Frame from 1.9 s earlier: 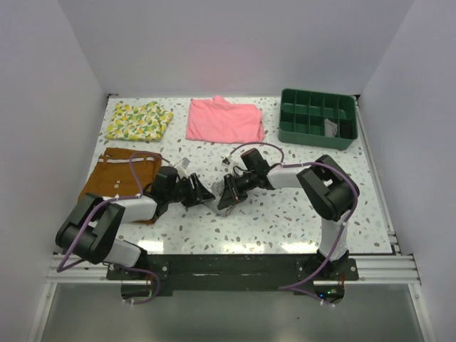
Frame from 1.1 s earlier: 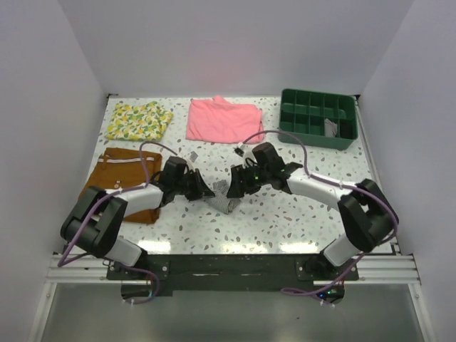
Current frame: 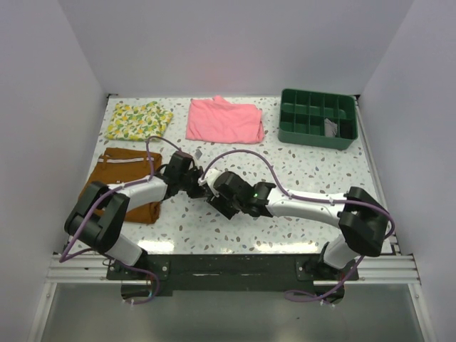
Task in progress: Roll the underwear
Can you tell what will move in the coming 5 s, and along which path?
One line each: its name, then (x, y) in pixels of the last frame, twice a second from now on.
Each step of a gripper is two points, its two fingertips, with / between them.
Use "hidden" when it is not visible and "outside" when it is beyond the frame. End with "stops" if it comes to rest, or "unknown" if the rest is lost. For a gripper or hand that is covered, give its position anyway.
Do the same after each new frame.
grey striped underwear: hidden hidden hidden hidden (219, 199) (224, 197) (227, 197) stops
robot's left gripper: (214, 194)/(214, 194) (214, 195)/(214, 194) (214, 195)/(214, 195) (214, 195)/(214, 195) (195, 188)/(212, 183) (192, 196)/(209, 190) (201, 194)/(217, 189) (210, 195)/(222, 191) (220, 192)/(220, 192) stops
robot's right gripper: (223, 208)/(231, 197) (221, 209)/(228, 197) (221, 209)/(227, 198) (223, 207)/(226, 203) (221, 209)/(225, 205) (227, 205)/(230, 204) (228, 204)/(230, 204) (228, 204)/(230, 204) (228, 204)/(231, 204) (233, 193)/(242, 188) (226, 206)/(235, 196)

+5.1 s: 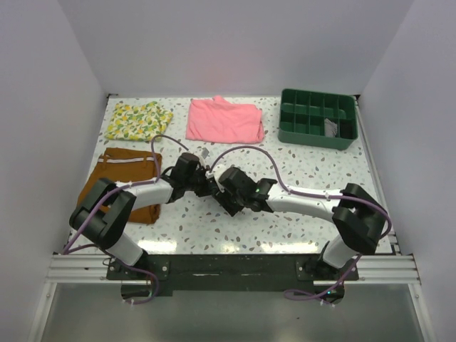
robot's left gripper: (222, 192)/(222, 191) (222, 191)/(222, 191) (221, 191)/(222, 190) (203, 192)/(220, 187) (199, 194)/(216, 188) (202, 195)/(219, 189) (214, 193)/(217, 191) (217, 190)/(218, 190) stops
robot's right gripper: (227, 207)/(235, 197) (227, 209)/(235, 199) (230, 204)/(232, 201) (224, 206)/(227, 203) (221, 204)/(224, 202) (221, 207)/(223, 206) (221, 208)/(223, 207) (222, 211)/(230, 205) (223, 206)/(231, 196) stops

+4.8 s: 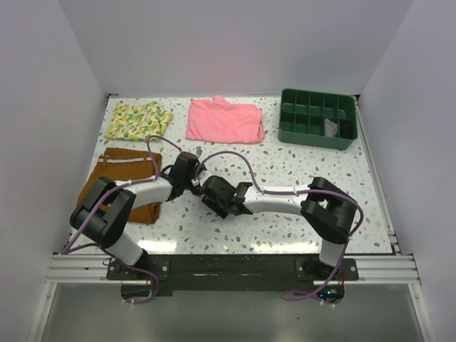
grey striped underwear: hidden hidden hidden (238, 193) (257, 166) (287, 124) hidden hidden hidden hidden hidden
robot's left gripper: (216, 190)/(218, 189) (213, 189)/(220, 187) (198, 186)/(215, 178) (196, 183)/(214, 176) (205, 180)/(222, 175) (205, 180)/(223, 177) (204, 183)/(223, 180) (205, 186)/(223, 185) stops
robot's right gripper: (223, 208)/(231, 197) (224, 206)/(227, 203) (226, 206)/(230, 203) (251, 200)/(254, 198) (257, 185)/(261, 183) (292, 134)/(297, 134) (318, 121)/(323, 120) (322, 123)/(326, 122) (325, 126)/(330, 125) (335, 121)/(340, 120) (331, 122)/(335, 121)

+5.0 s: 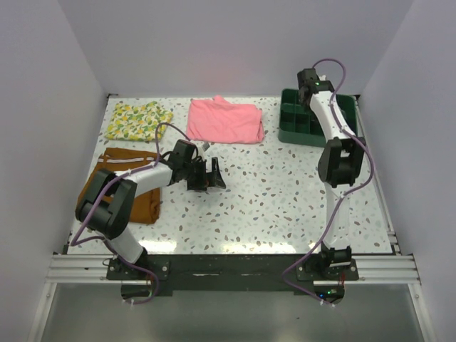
green divided tray: (318, 118) (318, 118) (318, 118) (318, 118) (316, 119) (315, 122) (315, 124) stops
robot's right gripper: (329, 122)/(333, 121) (319, 129)/(323, 127) (315, 128)/(320, 127) (313, 133)/(317, 133) (310, 134)/(315, 134) (309, 136)/(314, 136) (311, 141)/(315, 141) (313, 139)/(317, 139) (310, 147)/(314, 146) (308, 139)/(321, 139) (314, 137)/(314, 137)

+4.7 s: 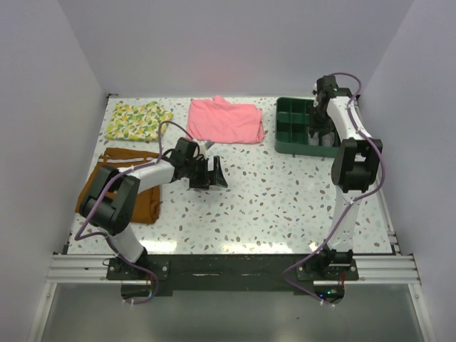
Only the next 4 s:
grey striped underwear: (313, 139) (313, 139) (313, 139) hidden hidden (313, 130) (313, 126) (313, 125) hidden
robot's left gripper: (209, 187)/(227, 185) (209, 187)/(227, 185) (208, 185)/(226, 184) (206, 169)/(225, 169) (201, 171)/(220, 170) (198, 169)/(218, 168) (197, 169)/(218, 168) (197, 169)/(218, 168) (194, 165)/(215, 164)
robot's right gripper: (313, 136)/(318, 136) (313, 138)/(313, 138) (312, 139)/(313, 140) (308, 130)/(321, 132) (299, 149)/(311, 152) (304, 155)/(318, 157) (322, 156)/(337, 157) (340, 158)/(355, 160) (326, 149)/(343, 154)

